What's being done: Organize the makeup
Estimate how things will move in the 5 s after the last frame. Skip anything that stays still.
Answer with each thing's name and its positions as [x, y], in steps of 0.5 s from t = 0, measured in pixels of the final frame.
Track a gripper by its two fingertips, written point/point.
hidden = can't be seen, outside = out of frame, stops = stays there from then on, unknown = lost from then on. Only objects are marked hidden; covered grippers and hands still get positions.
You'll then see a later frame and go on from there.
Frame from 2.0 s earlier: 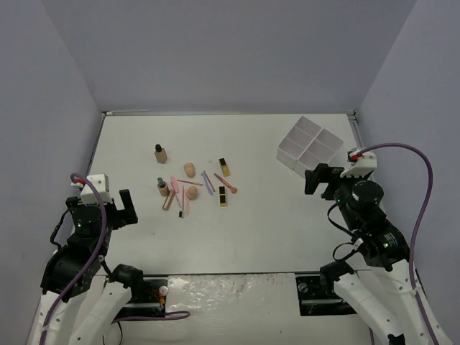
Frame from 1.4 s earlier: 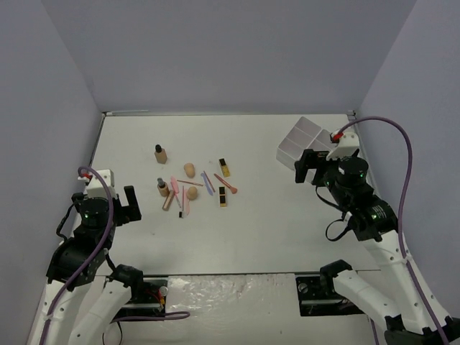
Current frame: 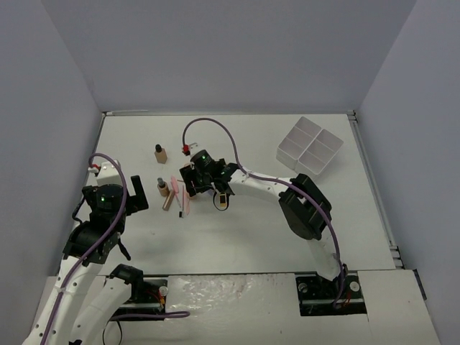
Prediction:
round beige makeup sponge: [192, 193] [200, 183] [242, 135] hidden hidden [308, 134] hidden hidden hidden hidden hidden
robot's right gripper: [188, 190]/[200, 184] [190, 192]/[192, 191] [220, 144]/[222, 144] [307, 123]/[309, 123] [310, 127]/[312, 127] [307, 126]/[315, 128] [304, 121]/[316, 125] [223, 140]/[235, 136] [194, 166]/[206, 161] [186, 168]/[198, 163] [187, 167]/[190, 166]

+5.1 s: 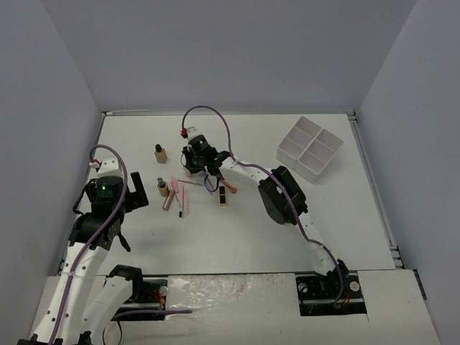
oblong beige makeup sponge: [189, 170] [214, 142] [300, 119] [304, 129] hidden hidden hidden hidden hidden hidden hidden
robot's right gripper: [187, 167]/[189, 166] [210, 142]/[211, 142] [300, 114]/[302, 113] [303, 128]/[304, 127] [306, 122]/[307, 121] [306, 125]/[307, 123] [304, 126]/[311, 119] [299, 127]/[310, 117] [243, 129]/[264, 120] [225, 163]/[241, 157] [226, 174]/[238, 168]

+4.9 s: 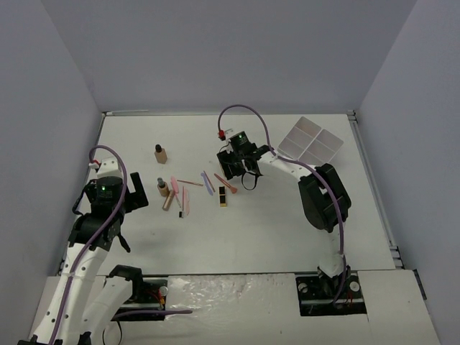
robot's right gripper: [227, 175]/[239, 169] [219, 175]/[231, 169] [221, 169]/[227, 167] [227, 164]/[231, 162] [283, 133]/[289, 131] [325, 140]/[330, 136] [329, 145]/[333, 142] [328, 145]/[332, 141] [322, 143]/[336, 133] [242, 156]/[259, 148] [217, 195]/[232, 189]

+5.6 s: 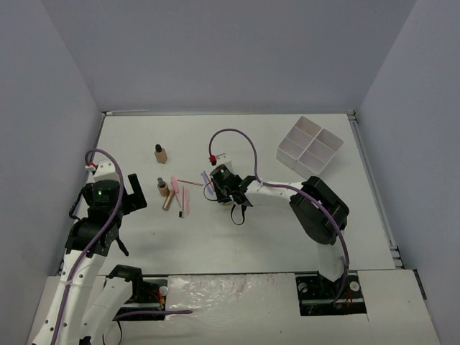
robot's left gripper: [109, 201]/[139, 193] [109, 201]/[139, 193] [110, 201]/[139, 193] [110, 201]/[139, 193] [110, 201]/[140, 194] [111, 201]/[141, 194] [113, 201]/[142, 194] [138, 205]/[164, 201] [159, 201]/[177, 199] [160, 204]/[174, 203] [165, 206]/[173, 205]
robot's right gripper: [220, 195]/[226, 193] [227, 187]/[232, 184] [305, 133]/[310, 130] [318, 138]/[322, 134] [327, 138]/[332, 134] [326, 141]/[331, 136] [321, 141]/[335, 130] [310, 112]/[341, 106] [280, 142]/[307, 134] [276, 149]/[304, 136] [275, 155]/[303, 140]

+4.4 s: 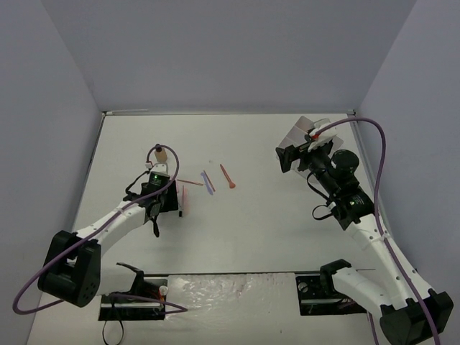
rose gold tube: hidden hidden hidden [190, 190] [219, 170] [226, 165] [230, 161] [240, 156] [277, 142] hidden hidden
robot's left gripper: [159, 204]/[173, 203] [164, 206]/[173, 206] [169, 206]/[174, 206] [186, 196]/[190, 197] [216, 176]/[220, 179] [228, 174]/[232, 178] [228, 170]/[232, 173] [225, 167]/[235, 174] [182, 170]/[210, 175] [121, 181]/[151, 177] [111, 192]/[142, 186]
robot's right gripper: [277, 148]/[304, 135] [275, 154]/[303, 140] [275, 155]/[302, 141] [263, 148]/[289, 133] [234, 148]/[249, 141] [223, 161]/[233, 157] [227, 166]/[231, 164] [232, 161]/[235, 159] [283, 141]/[288, 141] [328, 134]/[333, 136] [333, 140]/[339, 142]

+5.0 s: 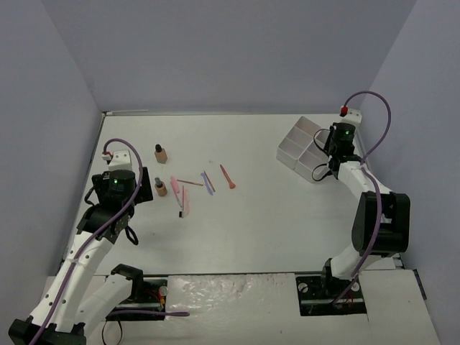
coral makeup brush: [228, 178] [228, 178] [228, 178] [228, 177] [228, 176] [230, 175] [231, 175] hidden [237, 195] stops
robot's left gripper: [111, 192]/[142, 186] [109, 191]/[140, 185] [110, 191]/[141, 185] [111, 191]/[141, 185] [111, 191]/[142, 186] [112, 191]/[143, 186] [113, 191]/[144, 186] [128, 187]/[157, 187] [170, 177]/[194, 190] [218, 172]/[230, 191] [230, 187]/[236, 200]
robot's right gripper: [333, 141]/[339, 142] [331, 141]/[340, 143] [295, 130]/[315, 130] [235, 167]/[251, 161] [225, 177]/[237, 172] [228, 176]/[231, 174] [233, 179]/[235, 178] [235, 202]/[240, 196] [242, 184]/[259, 169] [293, 174]/[319, 176] [294, 180]/[319, 185]

